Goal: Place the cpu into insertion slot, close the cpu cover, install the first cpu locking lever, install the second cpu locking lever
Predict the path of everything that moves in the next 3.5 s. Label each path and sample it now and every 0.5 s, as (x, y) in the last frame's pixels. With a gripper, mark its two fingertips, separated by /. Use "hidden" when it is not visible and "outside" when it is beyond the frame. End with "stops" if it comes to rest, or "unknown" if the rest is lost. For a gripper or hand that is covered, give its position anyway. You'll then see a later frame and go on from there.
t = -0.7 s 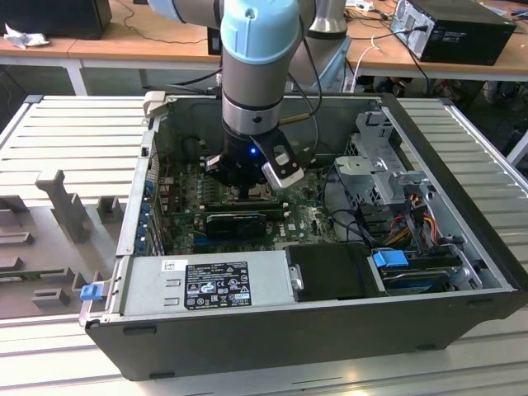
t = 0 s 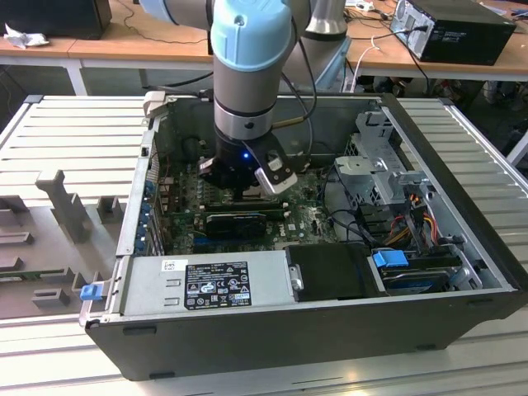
gripper: (237, 198)/(237, 198) (230, 199)/(230, 199) (228, 201)/(228, 201) (228, 203)/(228, 203) (228, 202)/(227, 202) (226, 201)/(226, 201) (225, 201)/(225, 201) (225, 195)/(225, 195)

